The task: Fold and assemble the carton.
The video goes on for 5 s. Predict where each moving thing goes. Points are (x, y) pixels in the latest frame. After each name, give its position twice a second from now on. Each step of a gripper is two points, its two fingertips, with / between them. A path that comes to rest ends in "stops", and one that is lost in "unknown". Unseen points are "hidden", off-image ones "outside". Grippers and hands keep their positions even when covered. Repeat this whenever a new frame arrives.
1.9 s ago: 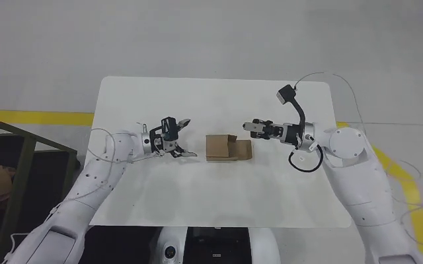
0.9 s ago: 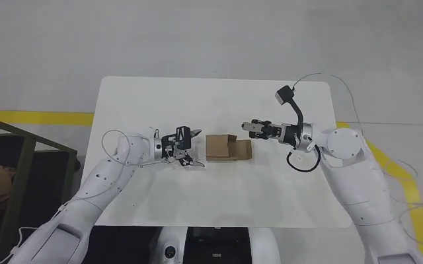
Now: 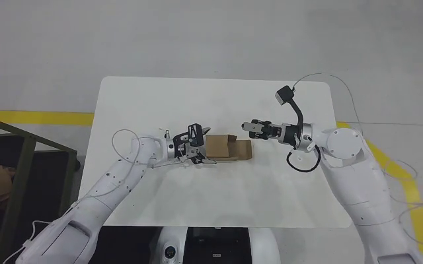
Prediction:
brown cardboard carton: (227, 148) (228, 148) (227, 146) (226, 141) (228, 138) (230, 139) (232, 140) (234, 141) stops
robot's left gripper: (209, 128)/(215, 164) (211, 132)/(216, 159) (210, 130)/(215, 157) (208, 127)/(214, 151) (208, 122)/(215, 146) (212, 125)/(218, 149) (216, 124)/(222, 149) (217, 129)/(221, 146) (204, 121)/(213, 153) (207, 114)/(214, 150) (207, 113)/(211, 149)
robot's right gripper: (244, 126)/(246, 127) (244, 126)/(246, 127) (244, 126)/(246, 127) (231, 151)/(234, 152) (235, 154)/(235, 154) (236, 144)/(236, 144) (231, 139)/(231, 139) (234, 139)/(234, 140) (243, 142)/(243, 142) (258, 129)/(258, 129) (248, 126)/(248, 126)

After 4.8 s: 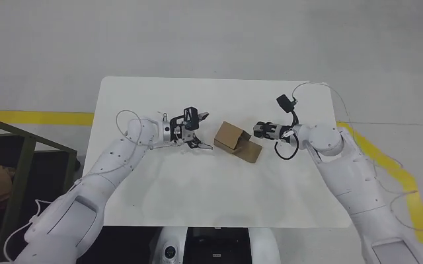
brown cardboard carton: (236, 143) (236, 143) (232, 147) (230, 149) (231, 149) (231, 149) (232, 151) (234, 151) stops
robot's left gripper: (208, 114)/(212, 150) (206, 112)/(210, 148) (204, 114)/(208, 150) (204, 124)/(204, 160) (215, 126)/(211, 163) (220, 127)/(215, 163) (222, 132)/(218, 160) (223, 133)/(220, 158) stops
robot's right gripper: (252, 128)/(253, 128) (242, 123)/(242, 123) (227, 125)/(228, 125) (218, 125)/(218, 125) (230, 111)/(230, 111) (239, 132)/(239, 132) (252, 143)/(252, 144) (262, 144)/(262, 144) (252, 138)/(252, 138) (239, 143)/(239, 143) (237, 140)/(237, 140)

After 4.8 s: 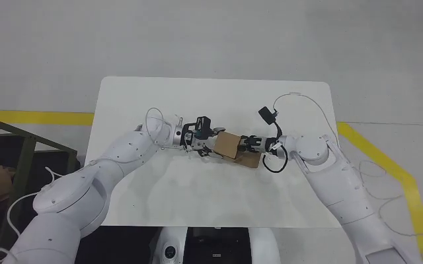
robot's right gripper: (235, 142)/(235, 142) (254, 130)/(254, 131) (267, 148)/(267, 148) (256, 145)/(256, 145) (249, 145)/(249, 145) (251, 145)/(251, 145) (251, 144)/(251, 144) (252, 147)/(252, 147) (247, 147)/(249, 150) (246, 148)/(249, 151) (244, 149)/(247, 151)

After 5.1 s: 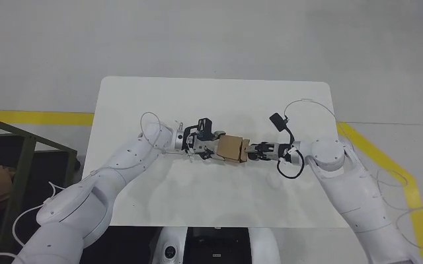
robot's left gripper: (226, 135)/(224, 160) (226, 135)/(225, 160) (227, 135)/(225, 161) (225, 135)/(224, 160) (224, 135)/(223, 160) (225, 135)/(224, 160) (221, 127)/(220, 163) (203, 106)/(208, 141) (171, 86)/(186, 112) (153, 75)/(172, 98) (148, 74)/(169, 97)
robot's right gripper: (244, 149)/(247, 151) (243, 149)/(245, 150) (241, 148)/(243, 150) (242, 146)/(246, 148) (243, 148)/(243, 148) (239, 148)/(239, 148) (249, 140)/(249, 140) (260, 115)/(265, 119) (287, 93)/(301, 96) (291, 77)/(314, 76) (292, 72)/(317, 71)

